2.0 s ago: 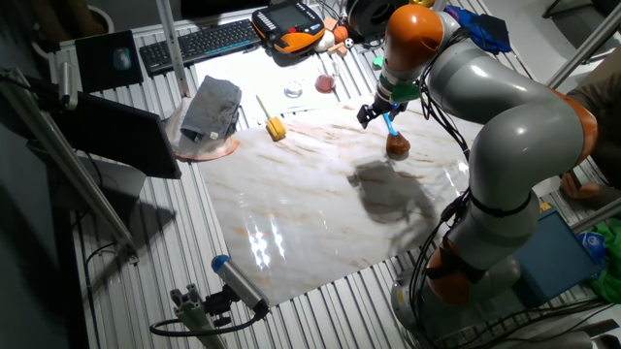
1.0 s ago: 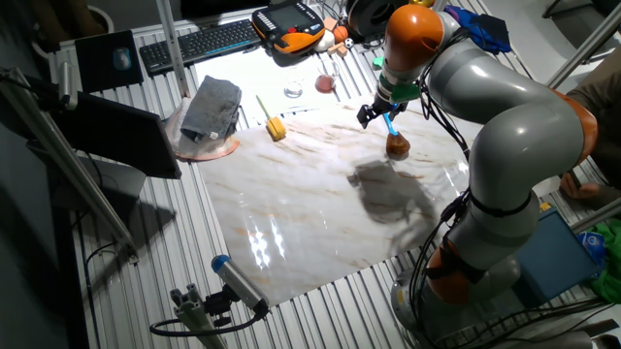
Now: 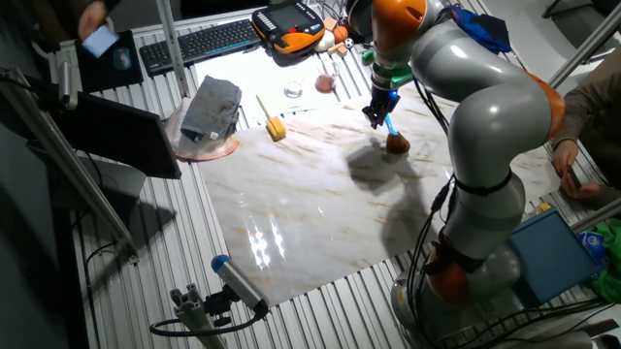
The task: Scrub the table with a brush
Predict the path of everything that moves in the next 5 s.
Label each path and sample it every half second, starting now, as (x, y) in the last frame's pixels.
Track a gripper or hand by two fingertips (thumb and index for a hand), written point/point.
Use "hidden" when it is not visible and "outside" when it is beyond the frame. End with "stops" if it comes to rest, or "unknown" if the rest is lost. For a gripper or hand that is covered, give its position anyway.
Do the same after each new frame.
smartphone with pale blue screen: (100, 41) (97, 52) stops
hand of person in black sleeves: (100, 25)/(82, 40) (91, 42)/(81, 55) (139, 24)/(129, 30) (157, 27)/(151, 34) (160, 28)/(155, 35) stops
gripper: (372, 128)/(379, 125) (376, 126)/(376, 126) (376, 126)/(376, 126) (376, 126)/(376, 126) (375, 127)/(375, 127) (375, 127)/(375, 127) (376, 126)/(376, 126) (376, 126)/(376, 126) (375, 126)/(375, 126) (376, 124)/(376, 124) (382, 110)/(384, 110)

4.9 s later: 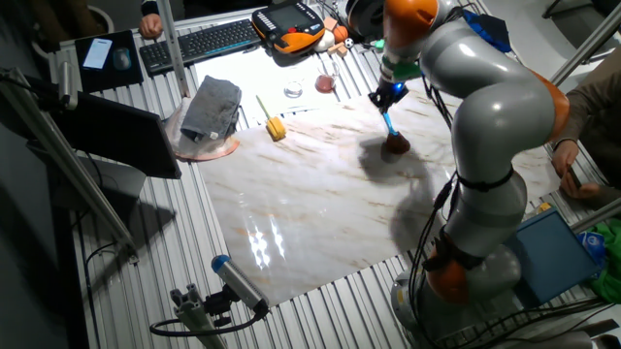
gripper: (380, 113)/(383, 112) (385, 105)/(387, 104) (386, 104)/(386, 104) (384, 105)/(388, 104) (381, 101)/(394, 98) (381, 103)/(393, 100) (380, 106)/(392, 103) stops

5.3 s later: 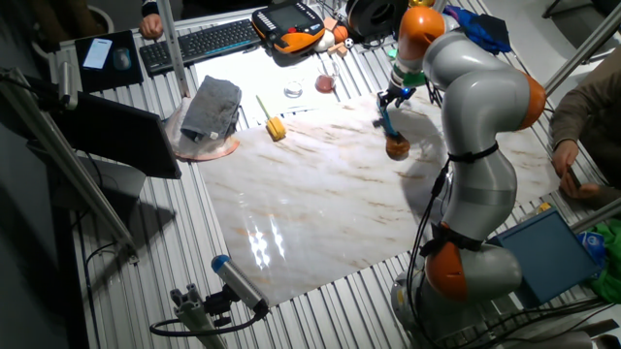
brown scrub brush with blue handle: (394, 136) (394, 136) (394, 136) (394, 136) (394, 136) (393, 135) (391, 134) (388, 134) (379, 134) (366, 134) (359, 134)
gripper: (381, 110)/(393, 107) (380, 114)/(391, 111) (379, 117)/(391, 114) (379, 119)/(391, 117) (381, 118)/(390, 117) (381, 119)/(388, 118) (383, 116)/(387, 115) (381, 110)/(385, 110) (375, 110)/(380, 110) (366, 110)/(371, 110) (362, 109)/(366, 110)

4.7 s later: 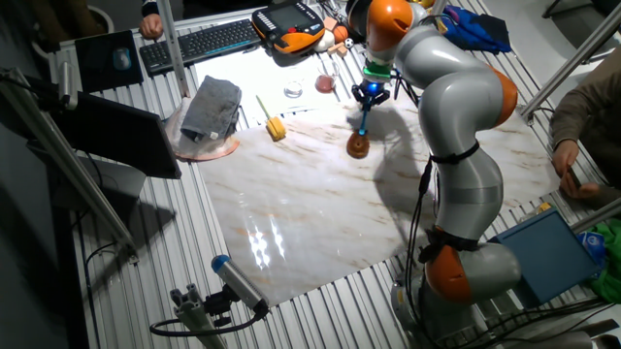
brown scrub brush with blue handle: (360, 134) (359, 135) (361, 135) (362, 135) (362, 135) (354, 138) (344, 142) (339, 147) (350, 144) (351, 136) (353, 138)
gripper: (362, 109)/(367, 110) (362, 110)/(366, 111) (362, 110)/(366, 111) (362, 110)/(366, 111) (362, 110)/(366, 111) (351, 109)/(355, 110) (341, 113)/(346, 114) (340, 121)/(345, 122) (346, 119)/(350, 119) (349, 111)/(353, 111) (340, 110)/(344, 111)

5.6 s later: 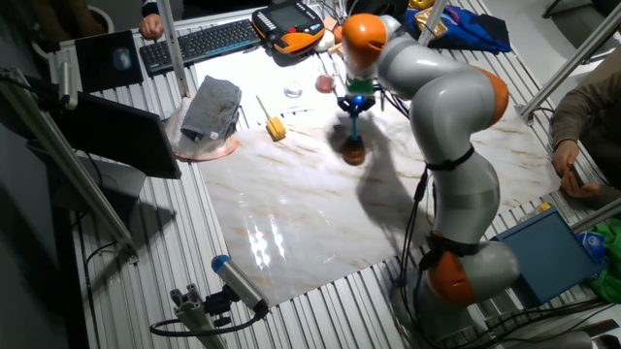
brown scrub brush with blue handle: (354, 142) (351, 135) (353, 132) (359, 132) (365, 133) (361, 134) (349, 135) (351, 139) (363, 136) (370, 131) (373, 129)
smartphone with green screen: (573, 178) (573, 178) (571, 183) (568, 191) (565, 199) stops
hand of person in brown sleeves on the left: (569, 168)/(561, 175) (569, 168)/(561, 175) (567, 166)/(559, 175) (564, 162)/(556, 173) (562, 158)/(552, 172) (555, 155)/(545, 169) (544, 151)/(535, 165) (542, 148)/(531, 165) (553, 149)/(543, 164) (550, 146)/(542, 162) (545, 146)/(535, 161)
hand of person in brown sleeves on the right: (582, 187)/(567, 173) (582, 187)/(567, 173) (582, 190)/(567, 182) (581, 196)/(567, 198) (581, 201)/(567, 214) (574, 183)/(559, 198) (564, 148)/(545, 161) (554, 142)/(532, 148) (556, 141)/(534, 139) stops
gripper: (350, 116)/(354, 116) (353, 108)/(358, 108) (344, 108)/(348, 109) (350, 116)/(354, 116) (359, 112)/(364, 111) (359, 108)/(363, 107) (348, 107)/(352, 107) (344, 114)/(349, 114) (355, 112)/(360, 111) (362, 105)/(366, 105) (359, 105)/(367, 103)

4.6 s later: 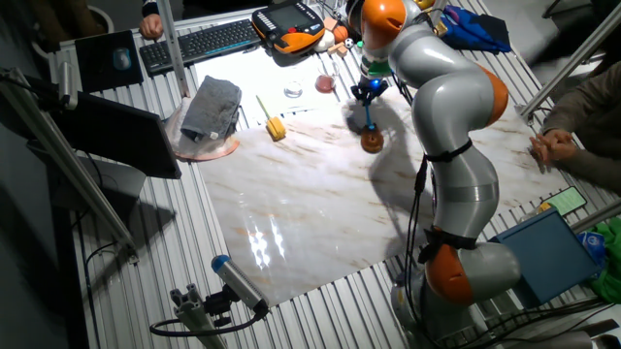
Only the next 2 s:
hand of person in black sleeves: (161, 29)/(156, 36) (161, 29)/(156, 36) (169, 25)/(163, 33) (178, 20)/(171, 29) (187, 16)/(179, 26)

